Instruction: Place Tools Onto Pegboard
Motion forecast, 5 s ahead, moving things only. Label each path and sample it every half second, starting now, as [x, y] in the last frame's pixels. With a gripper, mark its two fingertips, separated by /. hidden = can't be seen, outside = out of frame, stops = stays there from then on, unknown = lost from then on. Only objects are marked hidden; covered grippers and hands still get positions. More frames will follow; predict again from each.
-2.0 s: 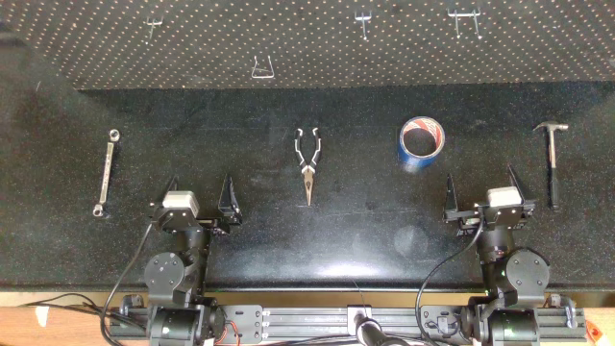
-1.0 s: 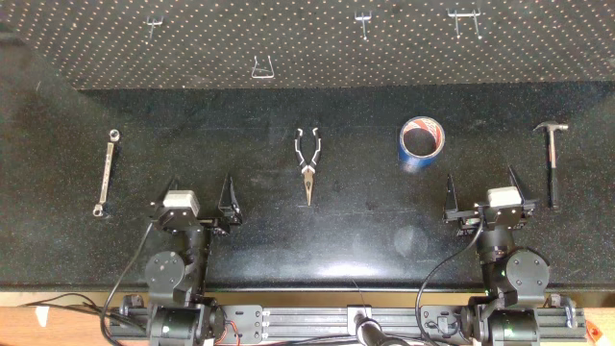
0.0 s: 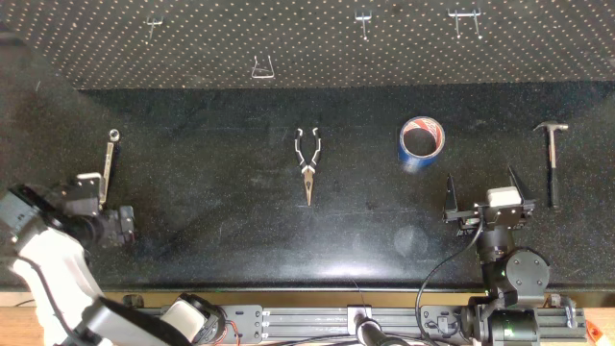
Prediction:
silver ring wrench: [107, 173] [107, 173] [107, 173] [107, 173] [106, 173] [106, 173] [105, 173] [113, 163] [132, 138] [152, 114] [150, 108]
left gripper: [88, 229]/[140, 226] [88, 186]/[132, 185] [96, 176]/[135, 176] [96, 172]/[132, 172] [97, 169]/[128, 170] [98, 168]/[121, 169] [100, 168]/[114, 168] [109, 157]/[117, 157] [128, 132]/[136, 132] [147, 107]/[156, 107] [145, 101]/[154, 100]

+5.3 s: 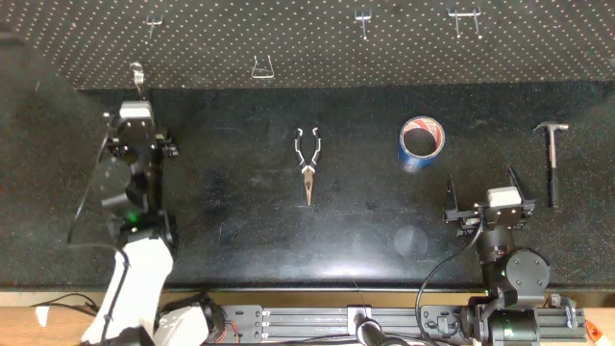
silver ring wrench: [146, 107] [148, 93] [150, 80] [155, 86] [154, 89] [148, 87] [150, 84] [151, 81] [165, 67] [171, 58] [169, 57]
left gripper: [141, 100]/[150, 99] [143, 88]/[152, 87] [145, 77]/[154, 76] [150, 82]/[159, 81] [149, 85]/[158, 84] [144, 83]/[152, 82] [145, 80]/[154, 79] [147, 77]/[155, 76] [137, 77]/[170, 76] [123, 97]/[176, 95] [127, 134]/[183, 130]

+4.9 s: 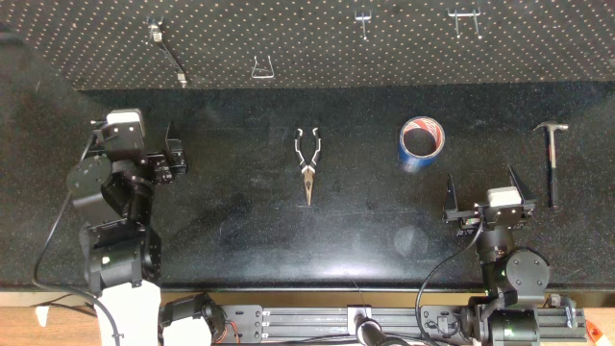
left gripper: [114, 125]/[170, 120] [180, 170]/[233, 170] [231, 209]/[282, 207] [258, 205]/[307, 201] [279, 164]/[325, 169] [290, 156]/[335, 156] [290, 160]/[334, 157] [292, 156]/[335, 155] [291, 154]/[333, 153] stops

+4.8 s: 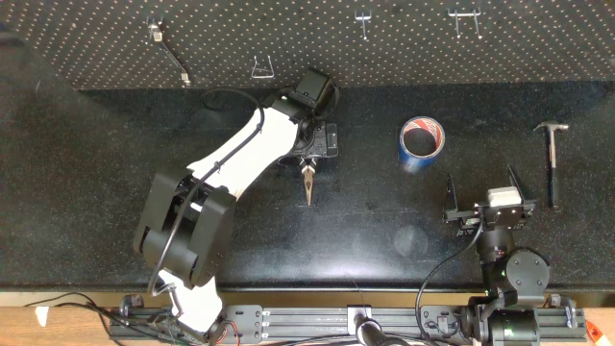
black and white needle-nose pliers: [307, 163] [307, 163] [307, 163] [307, 163] [307, 163] [295, 147] [267, 104] [239, 62] [240, 51] stops
left gripper: [290, 151]/[331, 150] [290, 150]/[331, 149] [290, 150]/[331, 149] [292, 150]/[327, 149] [293, 150]/[323, 149] [282, 132]/[310, 131] [253, 88]/[283, 86] [224, 44]/[256, 41] [224, 32]/[256, 28] stops

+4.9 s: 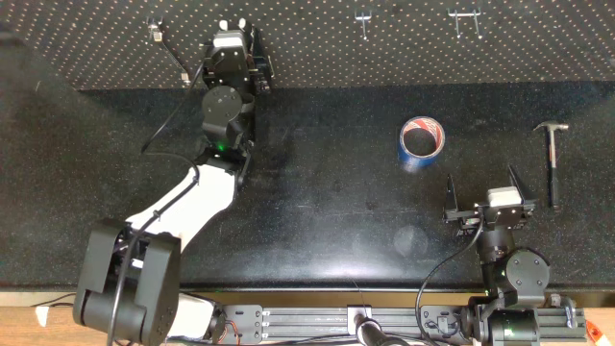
black and white needle-nose pliers: [240, 51] [247, 54] [266, 62] [269, 65] stops
left gripper: [224, 32]/[257, 28] [231, 35]/[262, 31] [222, 38]/[274, 36] [164, 105]/[214, 90] [137, 157]/[187, 137] [155, 176]/[207, 164] [162, 177]/[218, 172] stops
right gripper: [450, 173]/[508, 163] [450, 173]/[508, 163] [450, 173]/[508, 163] [450, 173]/[508, 163] [450, 173]/[508, 163] [450, 173]/[508, 163] [450, 173]/[508, 163] [450, 172]/[509, 164] [453, 170]/[509, 165] [455, 167]/[510, 166] [424, 161]/[474, 159]

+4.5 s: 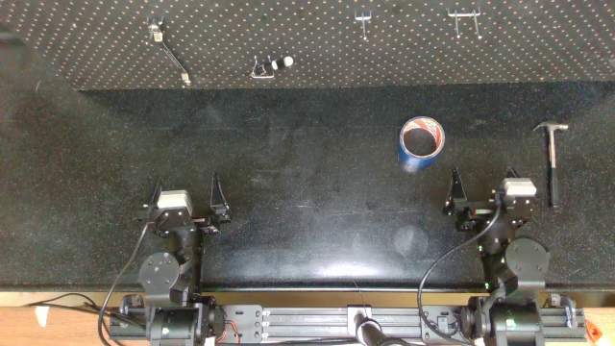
blue tape roll: [421, 144] [421, 144] [421, 144] [422, 150] [413, 120] [388, 57] [371, 45] [366, 45] [365, 41] [363, 36] [363, 36]
right gripper: [455, 167]/[510, 166] [424, 161]/[474, 159] [394, 155]/[438, 152] [390, 156]/[415, 153] [389, 125]/[397, 124] [366, 65]/[373, 64] [347, 52]/[355, 51] [342, 54]/[350, 52] [333, 58]/[355, 54] [324, 63]/[361, 55] [387, 115]/[436, 109]

